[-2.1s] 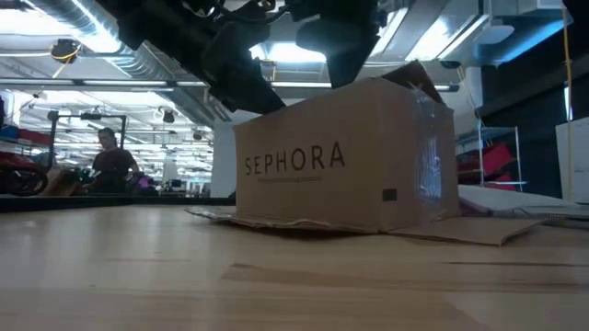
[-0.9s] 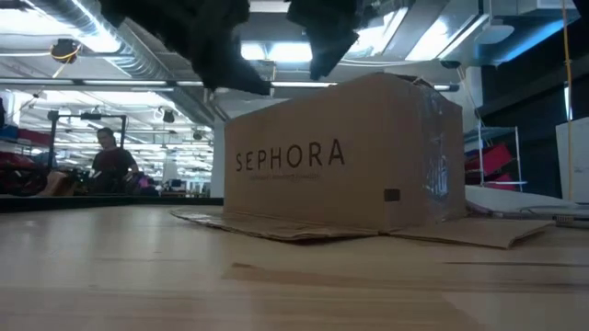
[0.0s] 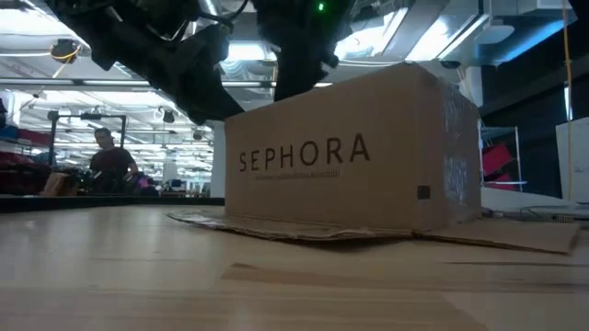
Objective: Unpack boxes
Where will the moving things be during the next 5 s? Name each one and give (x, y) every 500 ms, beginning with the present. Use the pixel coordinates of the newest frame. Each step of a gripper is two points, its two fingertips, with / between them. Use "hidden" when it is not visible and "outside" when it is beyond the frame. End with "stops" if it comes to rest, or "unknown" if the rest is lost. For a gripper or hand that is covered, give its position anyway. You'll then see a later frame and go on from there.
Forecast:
brown Sephora cardboard box: (359, 156) (354, 159) (358, 163) (357, 165) (363, 161) (363, 161) (363, 161) (361, 161) (367, 160) (373, 159) (375, 156)
robot's left gripper: (249, 125)/(249, 125) (250, 125)/(250, 125) (248, 128)/(248, 128) (268, 86)/(268, 86) (271, 102)/(271, 102) (272, 121)/(272, 121) stops
robot's right gripper: (280, 111)/(288, 110) (293, 121)/(299, 114) (307, 123)/(307, 122) (306, 125)/(306, 125) (300, 123)/(300, 123) (299, 93)/(299, 93) (297, 111)/(304, 104) (293, 137)/(300, 126) (301, 129)/(301, 129) (310, 116)/(310, 116) (300, 118)/(300, 118)

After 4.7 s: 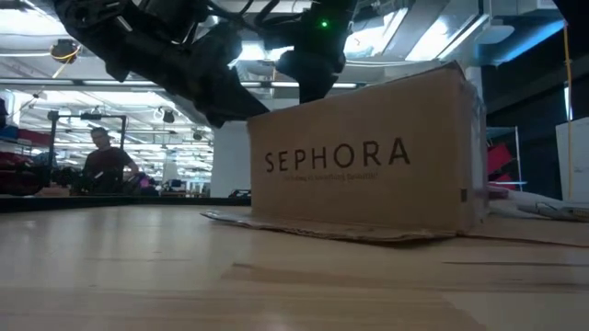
brown Sephora cardboard box: (374, 158) (377, 155) (391, 148) (407, 141) (419, 139) (422, 148) (420, 148) (293, 147) (248, 146) stops
robot's left gripper: (271, 122)/(271, 122) (271, 133)/(271, 133) (278, 133)/(278, 133) (276, 137)/(276, 137) (279, 130)/(279, 130) (280, 84)/(280, 84) (234, 115)/(234, 115) (289, 135)/(289, 135) (289, 83)/(289, 83) (260, 13)/(260, 13) (264, 13)/(264, 13)
robot's right gripper: (306, 117)/(306, 117) (300, 118)/(300, 118) (309, 103)/(309, 103) (301, 70)/(301, 70) (345, 66)/(347, 65) (416, 90)/(423, 83) (490, 147)/(500, 147) (424, 132)/(431, 141) (406, 127)/(410, 131) outside outside

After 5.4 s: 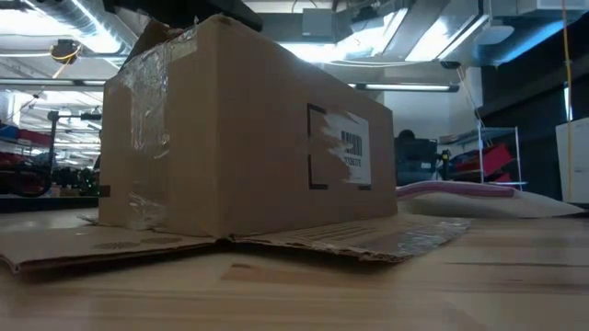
brown Sephora cardboard box: (245, 145) (245, 145) (245, 145) (234, 145) (223, 145) (191, 134) (191, 136) (201, 137) (246, 136) (293, 145) (302, 149)
gray utility knife: hidden hidden hidden hidden (421, 109) (412, 108) (404, 108) (401, 124) (444, 113) (522, 94) (544, 42)
robot's left gripper: (263, 21)/(263, 21) (265, 30)/(265, 30) (267, 37)/(267, 37) outside (290, 53)/(290, 53) (235, 36)/(235, 36) outside (37, 97)/(37, 97) (123, 105)/(123, 105) (184, 115)/(184, 115) (172, 67)/(172, 67)
robot's right gripper: outside outside outside outside (457, 109)/(442, 107) (420, 116)/(407, 113) (412, 114)/(400, 111) (406, 130)/(393, 128) (447, 126)/(429, 126) (534, 95)/(503, 101) (580, 44)/(544, 59)

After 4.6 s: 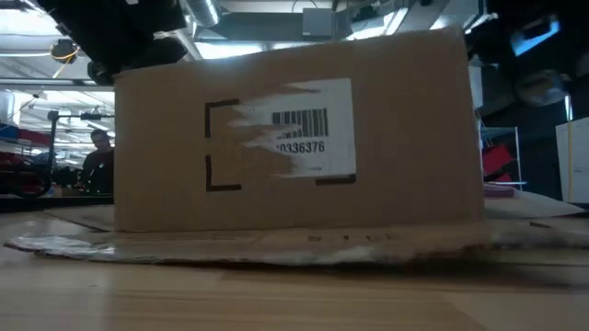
gray utility knife: (539, 90) (545, 29) (523, 52) (534, 43) (531, 39) (524, 40) (517, 24) (519, 32) (525, 48) (528, 44) (523, 47)
robot's left gripper: (183, 122)/(183, 122) (178, 38)/(178, 38) (297, 43)/(297, 43) (348, 79)/(348, 79) (340, 22)/outside (330, 111)/(333, 70) (326, 122)/(329, 89) (325, 125)/(327, 92) (325, 125)/(327, 93) (325, 125)/(327, 94) (328, 123)/(332, 91)
robot's right gripper: (564, 96)/(531, 104) (578, 33)/(543, 49) (534, 55)/(510, 69) (557, 42)/(530, 59) (557, 35)/(529, 53) (536, 45)/(511, 60) (563, 28)/(534, 47) (540, 23)/(513, 44) (550, 47)/(521, 65) (556, 42)/(527, 61) (547, 48)/(519, 65)

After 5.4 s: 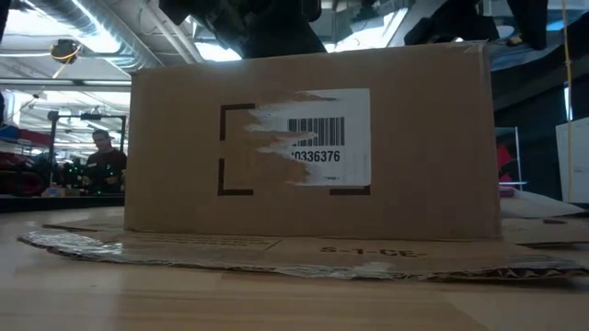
brown Sephora cardboard box: (315, 154) (315, 154) (315, 154) (315, 154) (309, 155) (302, 158) (290, 157) (289, 156) (253, 146) (236, 140) (240, 139)
gray utility knife: (517, 53) (519, 57) (521, 55) (524, 52) (517, 56) (498, 57) (461, 76) (434, 93) (408, 95) (406, 94) (447, 123)
robot's left gripper: (331, 121)/(335, 87) (331, 120)/(336, 86) (331, 120)/(336, 86) (331, 119)/(336, 85) (332, 118)/(334, 85) (332, 118)/(335, 86) (333, 117)/(335, 83) (337, 114)/(340, 80) (340, 123)/(347, 89) stops
robot's right gripper: (532, 55)/(507, 71) (538, 60)/(511, 76) (541, 58)/(515, 75) (546, 53)/(520, 71) (525, 63)/(502, 79) (505, 63)/(487, 77) (460, 90)/(445, 96) (442, 105)/(428, 107) (408, 107)/(395, 107) (384, 106)/(374, 103) (471, 86)/(463, 88)

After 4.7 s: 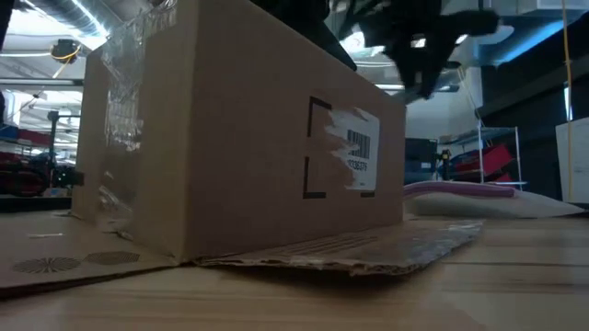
brown Sephora cardboard box: (236, 139) (243, 139) (251, 140) (261, 143) (261, 143) (261, 143) (261, 143) (261, 143) (261, 143) (266, 144) (272, 145)
gray utility knife: (411, 94) (471, 142) (530, 191) (565, 220) stops
robot's left gripper: (343, 119)/(350, 81) (346, 116)/(353, 82) (351, 95)/(367, 55) (383, 16)/outside outside (211, 14)/outside (208, 28)/outside (239, 14)/outside (169, 18)/outside (153, 79)/(171, 18) (176, 79)/(192, 21)
robot's right gripper: (419, 100)/(408, 98) (511, 106)/(506, 114) outside outside (484, 61)/(481, 78) (395, 42)/(398, 55) (367, 6)/(365, 23) outside/(355, 7) (350, 17)/(332, 37) (358, 58)/(335, 78) (394, 49)/(368, 78)

